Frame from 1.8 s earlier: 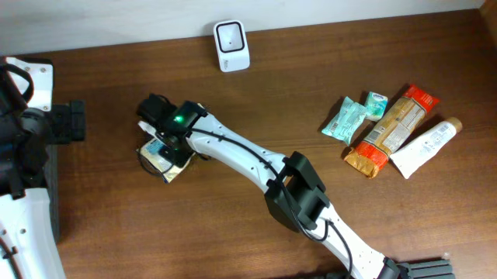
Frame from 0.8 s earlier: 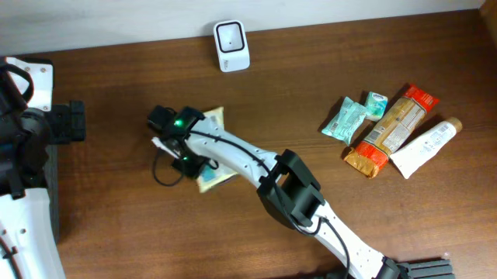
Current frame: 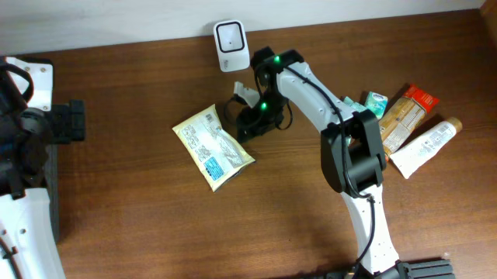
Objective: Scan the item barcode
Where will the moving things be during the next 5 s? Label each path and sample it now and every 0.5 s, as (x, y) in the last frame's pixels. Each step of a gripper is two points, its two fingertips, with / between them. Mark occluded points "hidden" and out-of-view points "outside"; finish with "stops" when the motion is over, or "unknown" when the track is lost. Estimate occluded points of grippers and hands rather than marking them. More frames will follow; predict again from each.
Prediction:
pale yellow snack bag: (213, 147) (213, 147) (212, 146) (214, 141) (216, 136) (210, 138) (210, 142) (233, 139) (244, 135) (254, 129) (264, 123)
right gripper: (240, 141)/(237, 129) (230, 149)/(226, 142) (209, 167)/(211, 159) (216, 159)/(219, 151) (239, 115)/(236, 106) (224, 133)/(225, 124) (232, 135)/(230, 127) (243, 120)/(239, 115) (248, 121)/(246, 117) (250, 122)/(251, 118) (251, 122)/(255, 118)

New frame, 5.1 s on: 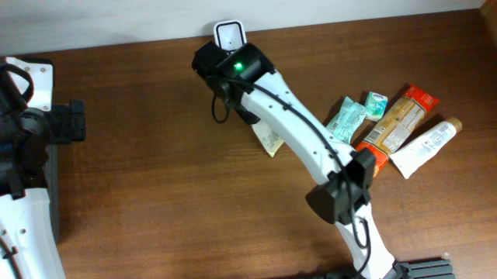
pale yellow snack bag: (266, 122) (247, 149) (248, 147) (256, 145) (256, 145) (254, 143) (236, 114) (239, 57) (266, 17) (281, 11) (262, 30)
right gripper: (252, 122)/(256, 119) (240, 133)/(245, 130) (249, 131)/(248, 124) (257, 133)/(249, 122) (247, 138)/(243, 130) (260, 140)/(256, 135) (251, 114)/(248, 110) (248, 67)/(244, 62) (261, 29)/(261, 24) (277, 8)/(281, 5) (262, 33)/(266, 32)

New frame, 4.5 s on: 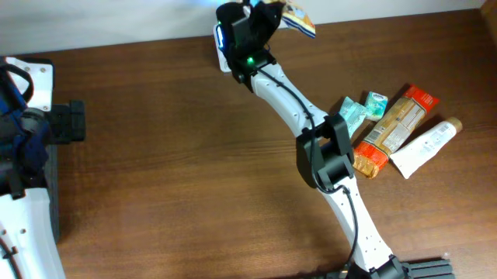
pale yellow snack bag: (281, 11) (262, 30) (271, 23) (281, 15) (297, 18) (340, 62) (383, 106) (409, 133) stops
right gripper: (277, 8)/(281, 5) (262, 33)/(266, 32) (265, 22)/(269, 21) (268, 12)/(272, 10) (281, 9)/(286, 6) (337, 40)/(347, 27) (393, 71)/(408, 49) (372, 93)/(392, 70) (296, 102)/(327, 82) (309, 134)/(350, 111) (315, 172)/(357, 152)

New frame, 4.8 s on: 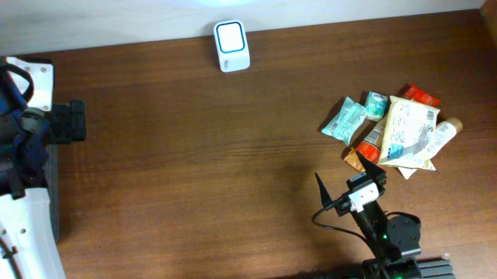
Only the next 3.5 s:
left gripper: (19, 107)/(75, 104) (35, 119)/(93, 119) (50, 130)/(110, 134) (88, 162)/(141, 163) (108, 185)/(157, 186) stops

